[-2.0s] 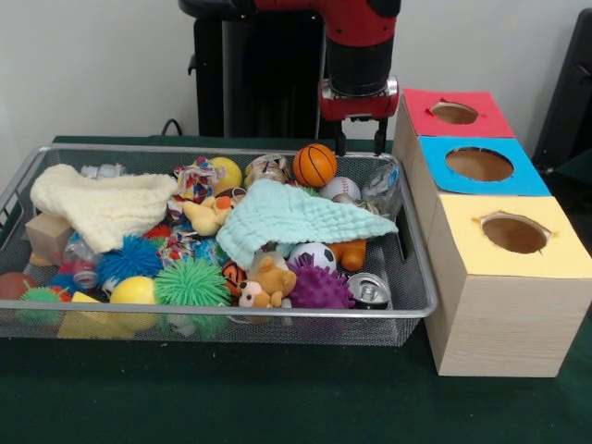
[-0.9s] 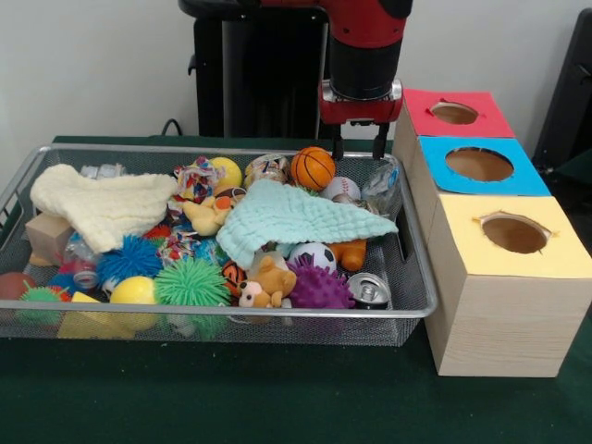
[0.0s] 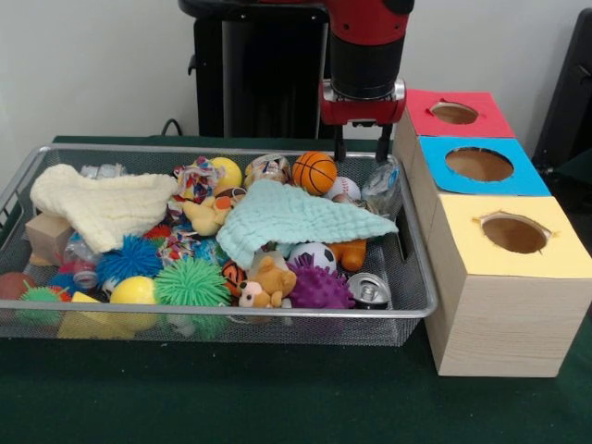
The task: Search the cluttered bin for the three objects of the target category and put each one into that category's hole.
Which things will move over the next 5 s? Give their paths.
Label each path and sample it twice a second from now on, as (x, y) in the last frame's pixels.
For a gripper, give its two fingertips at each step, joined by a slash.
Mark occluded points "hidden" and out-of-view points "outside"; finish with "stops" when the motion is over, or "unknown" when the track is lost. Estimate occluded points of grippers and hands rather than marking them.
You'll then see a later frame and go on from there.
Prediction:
gripper: (372, 161)/(343, 162) (379, 168)/(348, 170) (395, 180)/(364, 182) (404, 211)/(371, 214) (404, 217)/(372, 219) (402, 213)/(370, 215) (391, 203)/(360, 203) (384, 196)/(354, 196) (382, 199)/(352, 199) (383, 199)/(353, 199) (384, 195)/(354, 192)

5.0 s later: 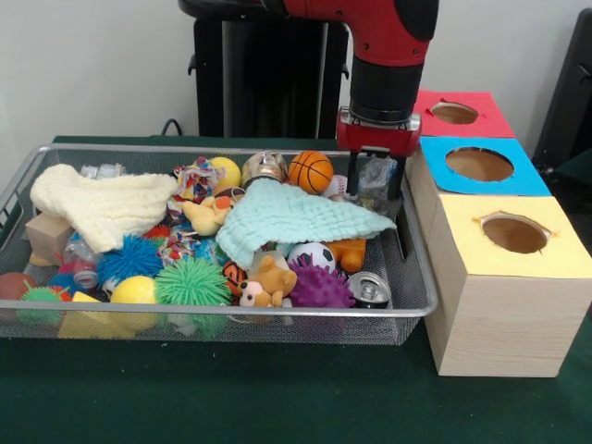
small orange basketball: (311, 172) (312, 172) (312, 170) (311, 168) (314, 167) (317, 158) (313, 159) (313, 172) stops
gripper: (384, 196)/(354, 193) (377, 193)/(347, 189) (349, 202)/(320, 196) (341, 209)/(313, 204) (349, 208)/(320, 204) (367, 187)/(338, 185) (371, 145)/(343, 143) (363, 130)/(336, 129) (349, 149)/(324, 148) (352, 155)/(326, 155) (361, 135)/(335, 136)

